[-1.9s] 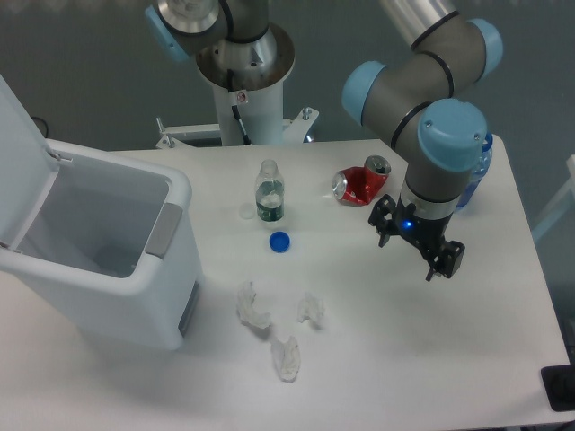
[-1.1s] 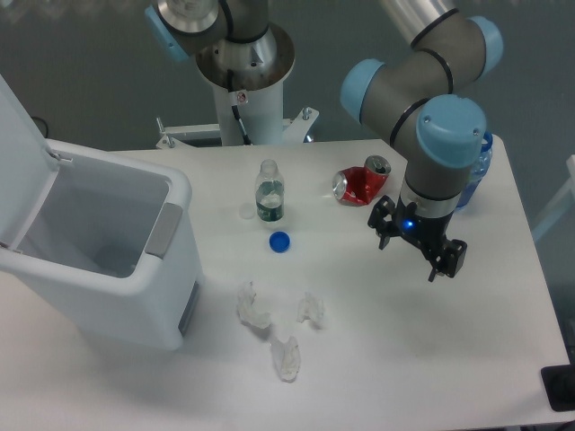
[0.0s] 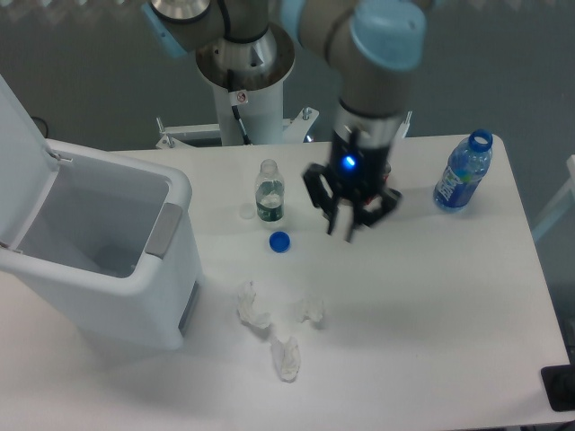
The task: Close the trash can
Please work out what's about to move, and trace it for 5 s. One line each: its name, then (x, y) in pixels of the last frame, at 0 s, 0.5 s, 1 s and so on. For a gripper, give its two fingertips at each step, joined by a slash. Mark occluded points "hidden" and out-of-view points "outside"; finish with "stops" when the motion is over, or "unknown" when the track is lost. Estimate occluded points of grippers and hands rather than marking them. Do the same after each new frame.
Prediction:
white trash can lid: (11, 163) (11, 163) (11, 163) (11, 163) (11, 163) (11, 163) (11, 163) (12, 163) (14, 163) (19, 167) (28, 174)
gripper: (351, 241)/(331, 233) (254, 175)/(246, 171) (151, 127)/(144, 123) (69, 71)/(64, 67) outside outside outside outside outside (8, 109)/(5, 106) (52, 124)/(47, 120)

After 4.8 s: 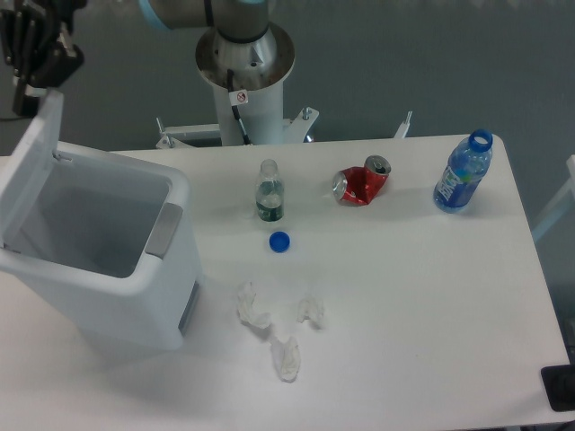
white trash can lid: (23, 171) (34, 178) (45, 185) (56, 192) (63, 196) (69, 200) (73, 204) (76, 207) (78, 211) stops
gripper: (30, 115)/(26, 112) (64, 130)/(60, 126) (77, 153)/(72, 150) (92, 169)/(87, 165) (101, 184)/(96, 180) (114, 193)/(109, 189) (124, 210)/(119, 206) (131, 216)/(126, 212) (137, 222)/(131, 218) (141, 226)/(136, 222) (149, 230)/(142, 225)

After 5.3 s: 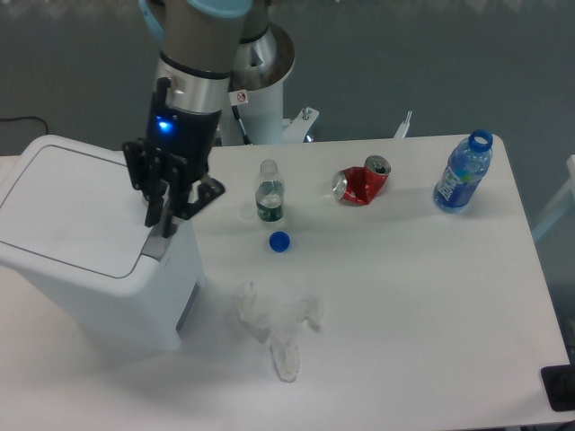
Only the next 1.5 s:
gripper: (174, 234)/(144, 214) (282, 239)/(225, 213) (389, 284)/(335, 261) (429, 295)/(384, 265)

